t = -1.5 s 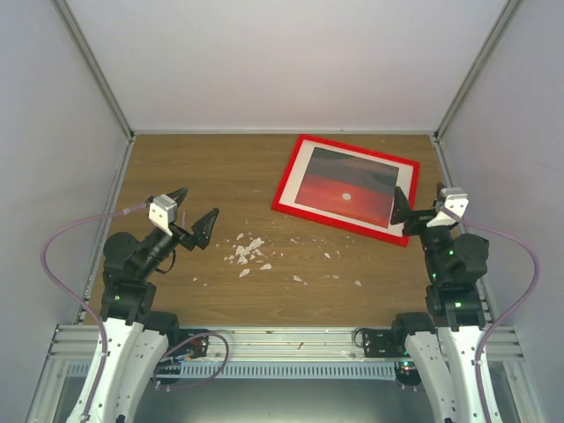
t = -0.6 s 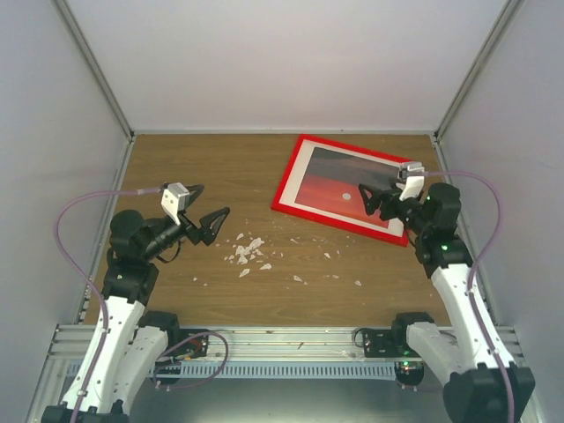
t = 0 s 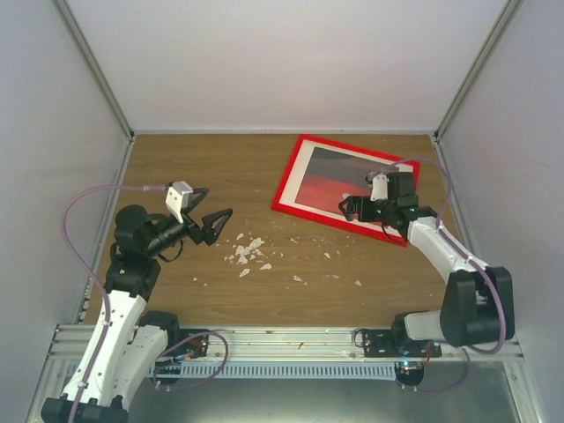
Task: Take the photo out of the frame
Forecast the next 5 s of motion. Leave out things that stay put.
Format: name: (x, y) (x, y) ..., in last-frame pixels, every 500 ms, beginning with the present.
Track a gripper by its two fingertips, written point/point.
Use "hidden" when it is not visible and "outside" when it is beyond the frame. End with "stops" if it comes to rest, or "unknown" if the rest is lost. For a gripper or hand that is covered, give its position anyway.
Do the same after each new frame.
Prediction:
red picture frame with sunset photo: (349, 187) (349, 188) (348, 189) (347, 192) (344, 197) (343, 199) (343, 199) (343, 199) (342, 200) (334, 210) (332, 212)
robot's left gripper: (208, 190)/(231, 210) (210, 191)/(233, 210) (222, 207)/(242, 211) (233, 227)/(252, 225) (233, 228)/(253, 225) (243, 236)/(265, 232) (243, 241)/(265, 235) (245, 242)/(267, 236) (247, 245)/(269, 238) (253, 238)/(275, 231) (255, 239)/(276, 231)
robot's right gripper: (340, 206)/(366, 206) (334, 218)/(360, 218) (328, 225)/(354, 223) (309, 233)/(334, 227) (296, 237)/(322, 227) (313, 242)/(334, 233) (299, 249)/(316, 240) (314, 236)/(335, 227) (316, 245)/(337, 237) (290, 255)/(309, 245) (329, 193)/(354, 191)

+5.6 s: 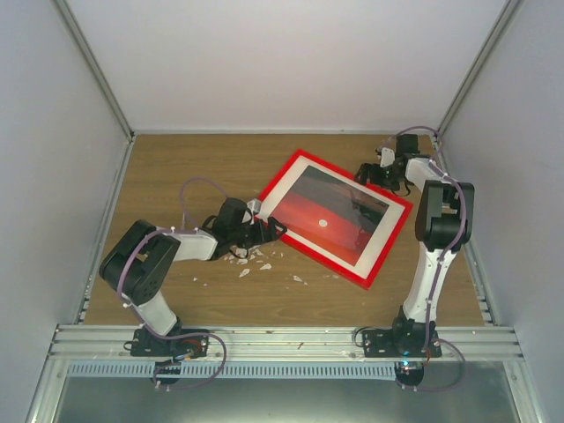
red picture frame with sunset photo: (332, 212) (323, 213) (309, 213) (304, 220) (303, 221) (303, 221) (303, 220) (305, 208) stops
robot's left gripper: (265, 237)/(286, 230) (265, 222)/(289, 218) (259, 201)/(285, 202) (266, 190)/(292, 196) (237, 192)/(267, 189) (224, 258)/(251, 249) (236, 258)/(262, 248) (233, 217)/(260, 208) (240, 191)/(267, 185) (223, 215)/(251, 209) (222, 238)/(245, 237)
robot's right gripper: (354, 179)/(377, 183) (350, 196)/(373, 200) (335, 234)/(360, 237) (317, 265)/(342, 267) (335, 197)/(362, 200) (342, 171)/(366, 173) (340, 185)/(364, 186) (349, 202)/(374, 207) (351, 216)/(376, 223) (342, 214)/(370, 216) (311, 231)/(339, 220)

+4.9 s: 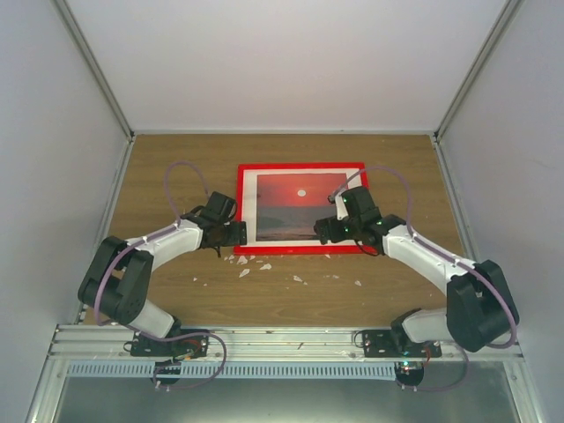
red picture frame with sunset photo: (305, 207) (305, 207) (303, 206) (301, 202) (300, 202) (301, 202) (301, 200) (294, 193) (278, 181) (269, 143) (316, 141)
robot's left gripper: (220, 238)/(245, 235) (230, 236)/(242, 236) (234, 235)/(239, 235) (230, 225)/(235, 225) (229, 224)/(234, 224) (229, 224)/(234, 224) (229, 221)/(234, 221) (220, 204)/(232, 203) (184, 180)/(212, 176) (166, 185)/(200, 178) (165, 189)/(199, 182)
robot's right gripper: (315, 229)/(343, 220) (302, 238)/(328, 223) (287, 255)/(308, 230) (285, 261)/(300, 235) (290, 254)/(299, 235) (292, 248)/(296, 235) (292, 237)/(293, 233) (289, 231)/(290, 226) (278, 208)/(282, 202) (287, 171)/(294, 165) (329, 158)/(337, 156)

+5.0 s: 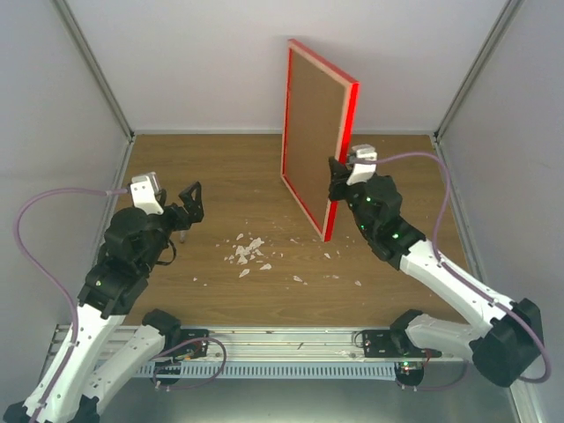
red picture frame with sunset photo: (316, 141) (342, 169) (335, 197) (324, 206) (317, 215) (317, 215) (317, 215) (317, 215) (317, 215) (304, 224) (289, 233)
robot's left gripper: (166, 190)/(199, 183) (183, 198)/(214, 192) (214, 225)/(239, 216) (236, 239)/(255, 227) (241, 251)/(259, 237) (238, 251)/(257, 237) (236, 245)/(258, 233) (242, 241)/(265, 231) (246, 239)/(270, 230) (238, 238)/(264, 231) (214, 244)/(243, 237)
robot's right gripper: (332, 158)/(339, 157) (367, 185)/(370, 188) (363, 215)/(364, 219) (354, 222)/(354, 227) (341, 234)/(345, 249) (336, 228)/(348, 252) (348, 214)/(371, 231) (372, 183)/(396, 195) (365, 194)/(387, 205) (356, 214)/(378, 223) (339, 235)/(360, 241)

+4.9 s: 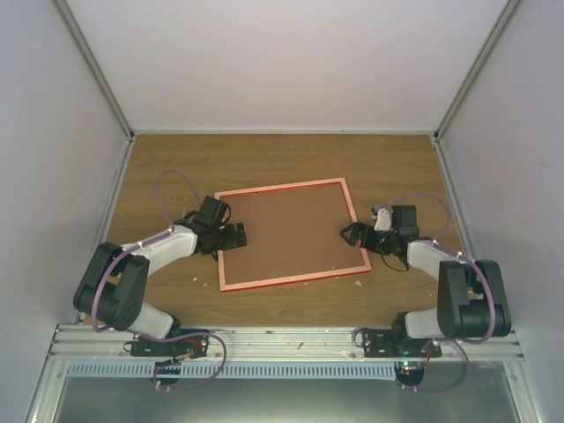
small clear-handled screwdriver: (183, 226) hidden (183, 226) (182, 226) (192, 224) (221, 220) (253, 216) (291, 215) (316, 214) stops
robot's left gripper: (217, 244)/(246, 237) (197, 231)/(226, 223) (167, 230)/(191, 223) (175, 229)/(184, 227) (181, 228)/(184, 227) (210, 209)/(214, 209) (262, 213)/(265, 214) (292, 229)/(294, 231) (298, 230)/(301, 232) stops
robot's right gripper: (341, 233)/(362, 240) (338, 236)/(358, 242) (340, 234)/(362, 236) (339, 235)/(361, 236) (340, 236)/(362, 238) (338, 227)/(361, 228) (326, 212)/(343, 213) (315, 203)/(327, 205) (315, 204)/(323, 209) (314, 207)/(319, 211) (317, 209)/(317, 209)

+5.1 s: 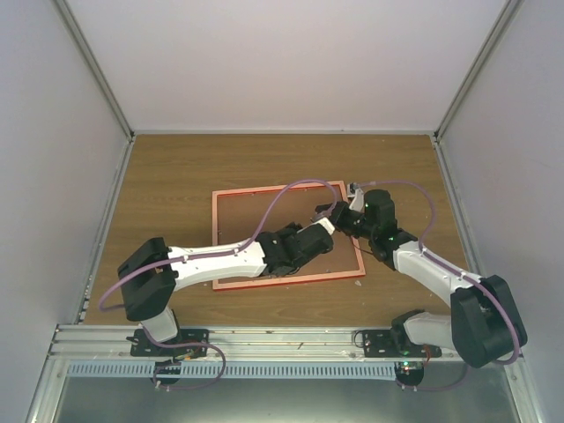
red picture frame with sunset photo: (285, 234) (285, 234) (285, 234) (285, 234) (285, 234) (285, 234) (285, 234) (285, 234) (285, 234) (284, 234) (273, 234)
small clear-handled screwdriver: (317, 219) (315, 224) (313, 229) (313, 232) (313, 232) (312, 232) (309, 233) (307, 232) (309, 236) (312, 241) (315, 243)
robot's left gripper: (300, 230)/(305, 237) (287, 216)/(306, 233) (290, 225)/(305, 241) (301, 226)/(312, 239) (306, 226)/(313, 236) (309, 231)/(314, 238) (312, 234)/(314, 236) (299, 233)/(301, 235) (296, 233)/(298, 236) (310, 242)/(312, 245) (313, 244)/(315, 247)
robot's right gripper: (316, 209)/(316, 209) (318, 208)/(318, 208) (323, 209)/(323, 209) (326, 210)/(326, 210) (328, 210)/(328, 211) (329, 211)/(329, 212) (329, 213)/(329, 213) (337, 202)/(340, 205) (345, 219)/(355, 221) (348, 228)/(358, 230) (341, 236)/(347, 236)

